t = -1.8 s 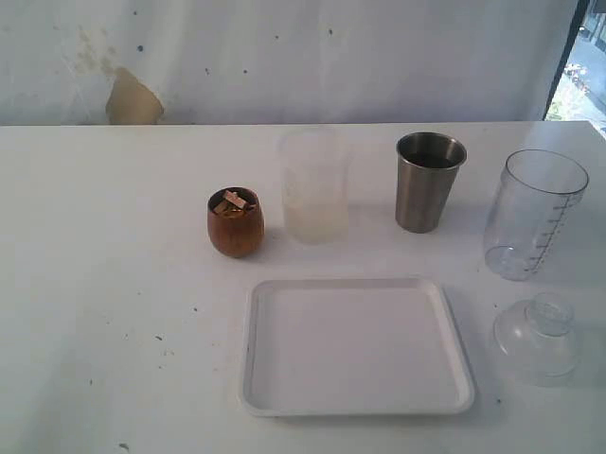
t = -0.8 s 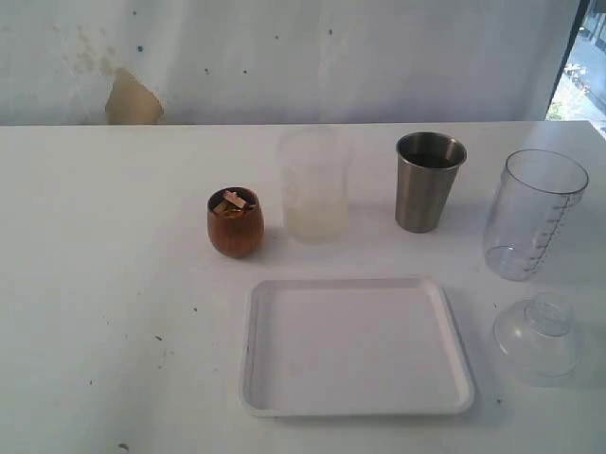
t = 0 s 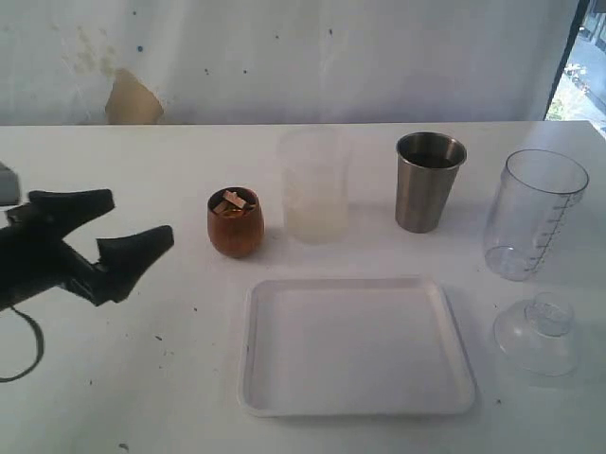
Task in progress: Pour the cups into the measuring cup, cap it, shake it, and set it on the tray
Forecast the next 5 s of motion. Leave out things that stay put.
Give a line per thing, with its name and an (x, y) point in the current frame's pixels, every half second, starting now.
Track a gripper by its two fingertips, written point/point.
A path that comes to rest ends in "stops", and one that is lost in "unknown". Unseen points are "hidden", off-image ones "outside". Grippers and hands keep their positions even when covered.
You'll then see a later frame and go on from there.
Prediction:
brown wooden cup: (236, 222) (236, 222) (236, 222) (236, 221) (236, 217) (236, 212) (232, 108) (337, 45) (371, 49) (315, 43) (258, 37)
gold coins and brown pieces: (233, 205) (233, 205) (233, 205) (233, 204) (233, 200) (233, 195) (228, 92) (332, 26) (367, 28) (310, 22) (252, 15)
robot's left gripper: (125, 198)/(180, 235) (196, 199)/(244, 238) (220, 202)/(261, 240) (246, 196)/(285, 234) (263, 193)/(301, 232) (264, 191)/(293, 220) (263, 88)/(296, 118) (375, 26)/(414, 64) (398, 36)/(438, 75) (303, 25)/(334, 61) (258, 23)/(290, 57)

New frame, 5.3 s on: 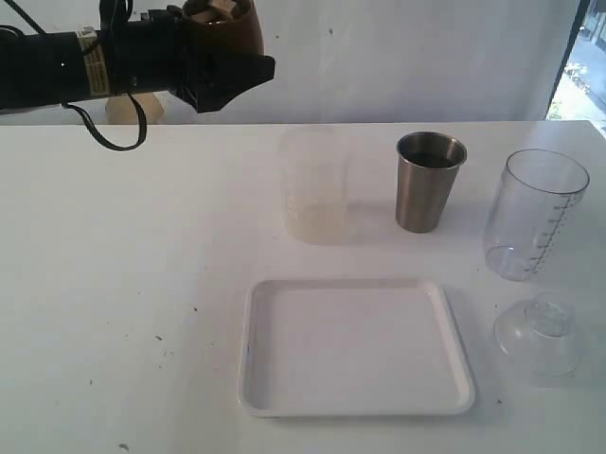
brown wooden cup: (224, 33) (224, 31) (222, 26) (221, 27) (220, 27) (218, 28) (180, 26) (128, 21) (120, 17) (120, 18) (117, 21)
clear measuring cup: (533, 214) (533, 214) (533, 214) (527, 207) (494, 174) (462, 140) (357, 154) (212, 261) (171, 322) (176, 303) (169, 300)
steel cup: (428, 182) (428, 182) (428, 182) (427, 182) (422, 182) (418, 183) stops
gold coins and brown pieces: (218, 11) (217, 10) (215, 7) (215, 7) (213, 7) (211, 7) (172, 6) (125, 6) hidden hidden hidden
robot's left gripper: (257, 18)/(289, 51) (255, 13)/(288, 45) (254, 10)/(288, 41) (254, 10)/(288, 42) (254, 10)/(288, 42) (253, 11)/(287, 43) (212, 4)/(246, 34) outside/(186, 27) outside/(184, 22) outside/(184, 23) outside/(185, 28)
robot's right gripper: outside (569, 50)/outside (560, 158)/outside (552, 183)/(599, 181) (543, 195)/(547, 195) (501, 126)/(504, 126) (400, 108)/(403, 107) (237, 243)/(241, 242) (212, 266)/(215, 264) (212, 275)/(215, 273) (169, 247)/(221, 219)

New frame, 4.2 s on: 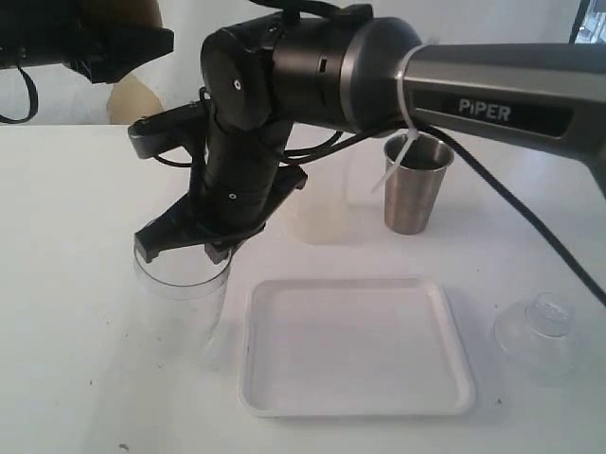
brown wooden cup: (120, 17) (120, 19) (113, 23) (96, 35) (85, 82) (99, 132) (137, 151) (120, 149) (107, 151) (110, 165) (123, 170)
clear measuring cup: (181, 305) (172, 301) stops
gold coins and brown pieces: hidden hidden hidden (83, 11) (82, 59) (97, 118) (136, 149) (120, 148) (106, 151) (110, 167) (124, 174)
robot's left gripper: outside/(184, 23) outside/(185, 28) outside/(185, 32) outside/(165, 35) (112, 73)/(142, 128) (121, 112)/(149, 170) (175, 110)/(191, 184) (167, 109)/(184, 182) (144, 111)/(163, 186) (148, 111)/(165, 189) (167, 119)/(179, 196)
robot's right gripper: (213, 255)/(217, 253) (213, 272)/(219, 268) (182, 192)/(231, 164) outside outside outside (569, 10)/(569, 10) (582, 18)/(582, 18) (590, 21)/(590, 21) stops

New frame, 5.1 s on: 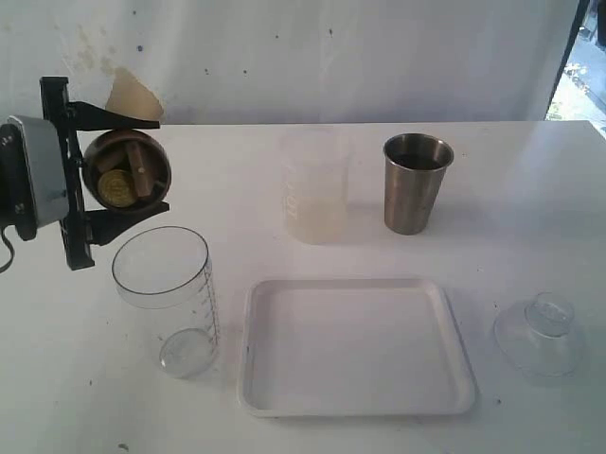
brown wooden cup: (126, 171) (127, 171) (127, 171) (128, 171) (135, 173) (141, 175) (143, 178) (144, 187) (147, 196) (148, 198) (133, 162)
gold coins and brown pieces: (127, 176) (137, 204) (146, 232) (156, 260) (160, 263) (164, 266) (177, 306) (186, 339) stops
robot's left gripper: (167, 120)/(177, 196) (168, 119)/(175, 193) (168, 116)/(173, 187) (169, 113)/(173, 182) (169, 110)/(173, 179) (168, 106)/(174, 173) (186, 121)/(187, 184) (179, 116)/(185, 178) (194, 143)/(193, 196) (197, 152)/(190, 195) (196, 149)/(189, 188)
robot's right gripper: (591, 20)/(591, 20) (593, 18)/(593, 17) (598, 18)/(598, 18) (600, 18)/(600, 18) (601, 17)/(601, 17) (601, 19)/(602, 19) (602, 20)/(602, 20) (603, 20)/(603, 20) (604, 24)/outside stops

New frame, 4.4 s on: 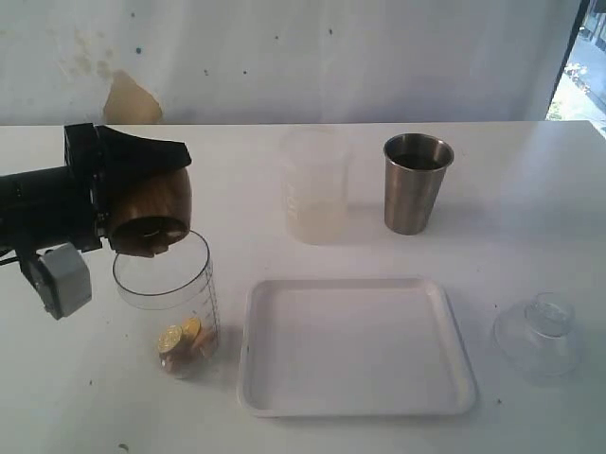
brown wooden cup: (150, 203) (135, 167) (120, 131) (101, 93) (70, 95) (104, 149) (126, 188) (126, 210) stops
robot's left gripper: (197, 152)/(190, 196) (196, 149)/(189, 188) (180, 110)/(188, 167) (125, 47)/(175, 121) (56, 71)/(117, 95) (131, 137)/(177, 146) (144, 193)/(187, 209) (142, 196)/(185, 210) (138, 193)/(188, 209) (127, 193)/(180, 212) (125, 179)/(178, 200)

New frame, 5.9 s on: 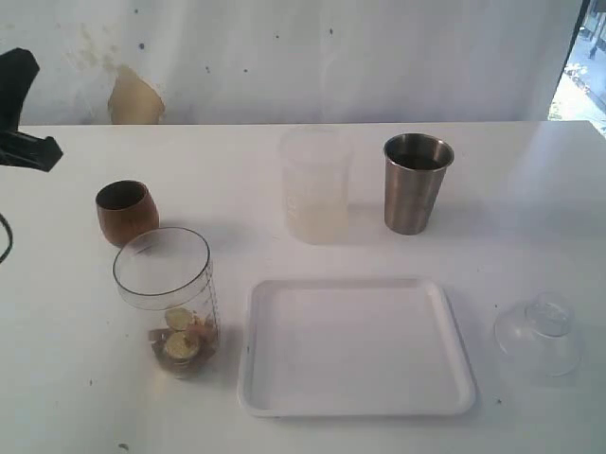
robot's left gripper: (26, 53)/(26, 54) outside outside outside outside outside outside stops
robot's right gripper: outside outside outside outside outside outside outside outside (598, 6)/(598, 6) outside outside

